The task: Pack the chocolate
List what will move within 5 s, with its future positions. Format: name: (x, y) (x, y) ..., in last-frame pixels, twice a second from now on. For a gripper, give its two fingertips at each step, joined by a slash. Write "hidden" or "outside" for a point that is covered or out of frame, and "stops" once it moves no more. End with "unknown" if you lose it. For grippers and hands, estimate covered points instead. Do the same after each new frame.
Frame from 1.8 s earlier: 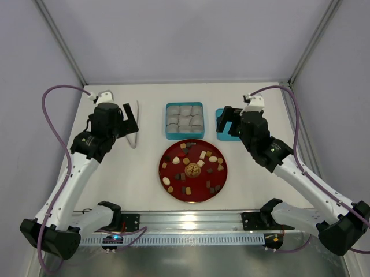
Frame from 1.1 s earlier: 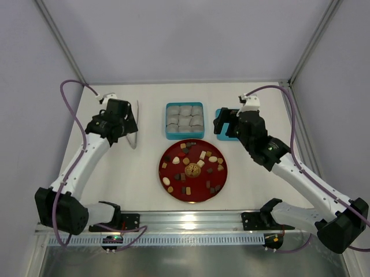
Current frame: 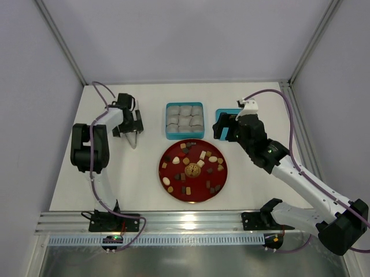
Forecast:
metal tongs: (131, 125) (131, 125) (131, 125) (131, 125) (131, 126) (130, 123) (130, 119) (132, 123) (147, 137) (165, 153) (175, 162)
robot's left gripper: (121, 136)/(139, 132) (124, 135)/(140, 131) (124, 133)/(139, 129) (126, 133)/(138, 129) (127, 133)/(136, 130) (127, 134)/(136, 131) (125, 131)/(134, 129) (126, 130)/(136, 129) (140, 140)/(150, 140) (158, 155)/(169, 157) (168, 163)/(179, 166)

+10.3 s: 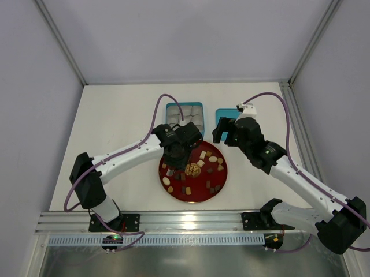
metal tongs: (180, 163) (179, 161) (177, 156) (172, 145) (167, 118) (168, 113) (169, 113) (169, 112) (168, 115) (167, 135) (169, 155)
round caramel-coloured chocolate: hidden hidden (185, 149) (181, 137) (174, 109) hidden hidden (175, 111) stops
robot's left gripper: (175, 167)/(182, 169) (176, 165)/(181, 167) (173, 160)/(178, 161) (167, 147)/(173, 148) (163, 120)/(168, 120) (166, 117)/(171, 117) (165, 116)/(171, 117) (165, 113)/(172, 114) (162, 117)/(169, 118) (161, 140)/(170, 142) (161, 158)/(170, 161)

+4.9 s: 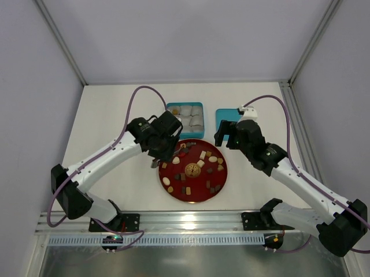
metal tongs: (168, 155) (171, 157) (173, 157) (172, 158) (172, 158) (172, 156) (172, 153) (174, 146) (177, 125) (179, 115) (179, 115)
red chocolate: (182, 155) (182, 155) (182, 155) (182, 155) (182, 155) (181, 152) (181, 149) (183, 143) hidden hidden hidden
robot's left gripper: (161, 157)/(169, 160) (165, 159)/(173, 162) (167, 160)/(175, 163) (167, 161)/(174, 164) (168, 161)/(173, 163) (168, 160)/(173, 162) (169, 158)/(173, 159) (171, 150)/(176, 152) (176, 126)/(180, 127) (175, 116)/(179, 118) (177, 117)/(181, 118)

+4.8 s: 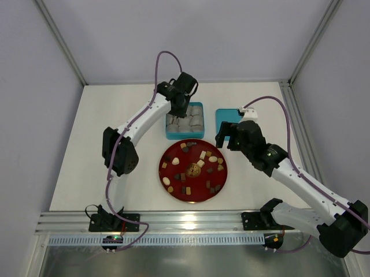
metal tongs: (179, 114) (179, 115) (179, 115) (178, 116) (174, 129) (175, 141) (176, 152) (176, 157) stops
robot's left gripper: (176, 115)/(180, 116) (177, 117)/(181, 118) (176, 115)/(182, 117) (174, 115)/(181, 117) (168, 135)/(176, 137) (166, 157)/(174, 160) (170, 159)/(177, 162) stops

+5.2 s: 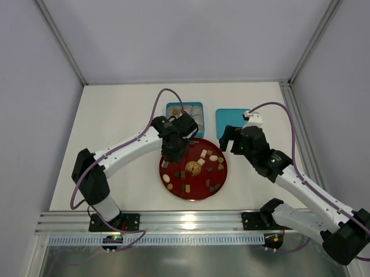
metal tongs: (176, 155) (177, 149) (182, 134) (185, 128) (186, 123) (188, 119) (188, 118) (188, 118) (188, 118) (187, 116) (181, 119)
dark chocolate: hidden hidden (194, 123) hidden hidden hidden hidden hidden hidden hidden (195, 113)
robot's left gripper: (171, 159)/(176, 162) (172, 157)/(176, 159) (177, 139)/(182, 141) (182, 116)/(187, 117) (186, 115)/(191, 116) (187, 117)/(192, 119) (187, 118)/(192, 120) (186, 118)/(192, 120) (186, 118)/(192, 120) (184, 115)/(190, 118) (176, 119)/(183, 121)

